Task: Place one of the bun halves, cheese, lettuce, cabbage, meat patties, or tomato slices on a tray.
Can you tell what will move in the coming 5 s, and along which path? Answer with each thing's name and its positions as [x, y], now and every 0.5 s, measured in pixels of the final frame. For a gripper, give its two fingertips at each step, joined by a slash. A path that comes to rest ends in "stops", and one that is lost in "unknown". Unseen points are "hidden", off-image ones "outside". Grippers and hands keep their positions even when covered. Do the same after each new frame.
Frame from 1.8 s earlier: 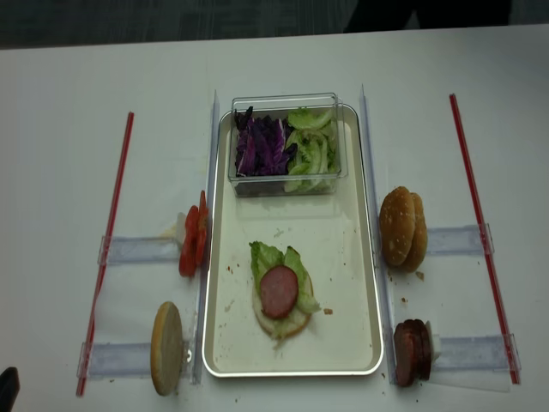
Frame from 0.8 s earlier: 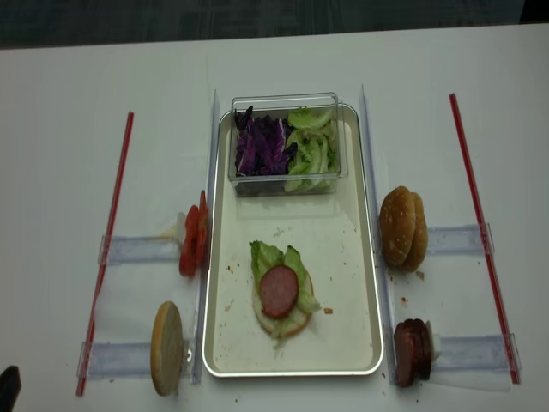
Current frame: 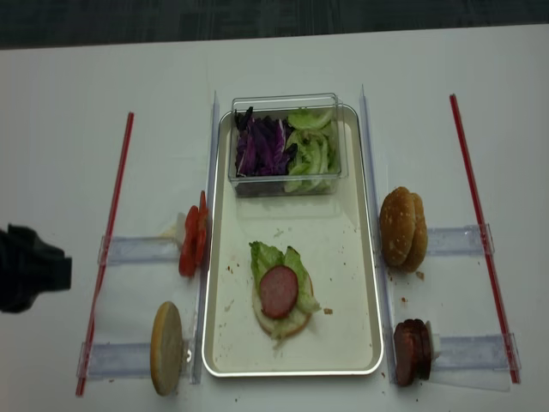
black robot gripper: [58, 256]/[26, 233] [87, 147]/[55, 148] [110, 56]/[81, 56] [128, 63]/[101, 62] [147, 70]/[122, 69] [182, 76]/[159, 74] [241, 81]/[217, 77] [269, 102]/[247, 98] [277, 131]/[253, 127] [278, 151]/[254, 146] [276, 155]/[257, 151]

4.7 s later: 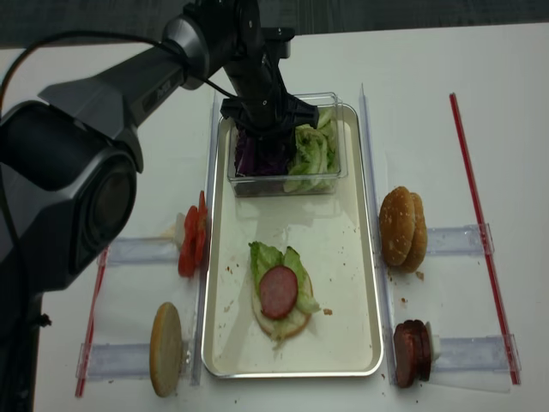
purple cabbage strip: [264, 148] [264, 149] [264, 150] [263, 147] [261, 140] [258, 131] [255, 134] [251, 137] [246, 167] [239, 238] [249, 263]
black robot gripper: [279, 155]/[255, 151] [275, 154]/[257, 151] [271, 153]/[260, 151] [268, 148]/[261, 147] [270, 139]/[263, 137] [271, 128]/[264, 126] [268, 129]/[261, 128] [265, 131]/[258, 129] [261, 160]/[254, 158] [255, 233]/[248, 231] [264, 260]/[257, 257]

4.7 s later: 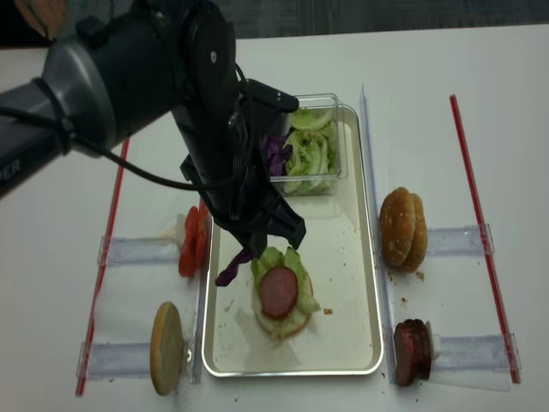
purple cabbage strip: [242, 259] [253, 264] [263, 270] [272, 274] stops
black robot gripper: [258, 257]/[251, 253] [267, 262]/[261, 258] [277, 267]/[270, 264] [284, 272]/[278, 268] [287, 274]/[280, 270] [288, 276]/[278, 270] [293, 281]/[272, 270] [297, 286]/[265, 270] [295, 285]/[259, 268] [295, 273]/[259, 251] [305, 242]/[267, 216]

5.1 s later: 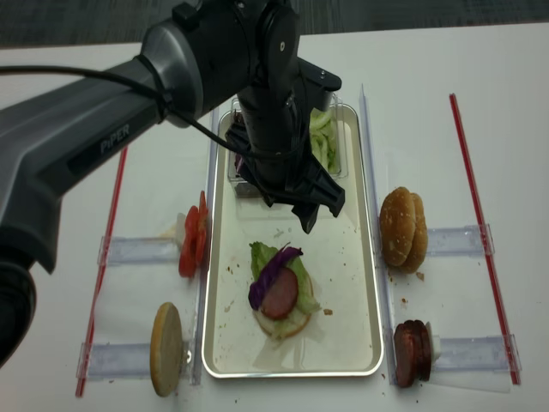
black robot gripper: [308, 233]/[269, 206] [248, 186]/[207, 168] [188, 139]/[145, 131] [148, 111]/[104, 109] [134, 107]/[89, 106] [112, 120]/[62, 120] [90, 177]/[44, 184] [67, 259]/[31, 270] [49, 302]/[9, 291] [33, 355]/[1, 367] [16, 379]/[0, 388]

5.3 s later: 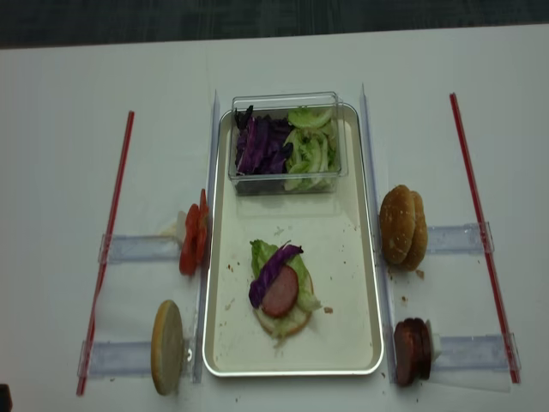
black robot gripper: [6, 385]/[0, 395] [22, 377]/[0, 384] [32, 372]/[0, 377] stops

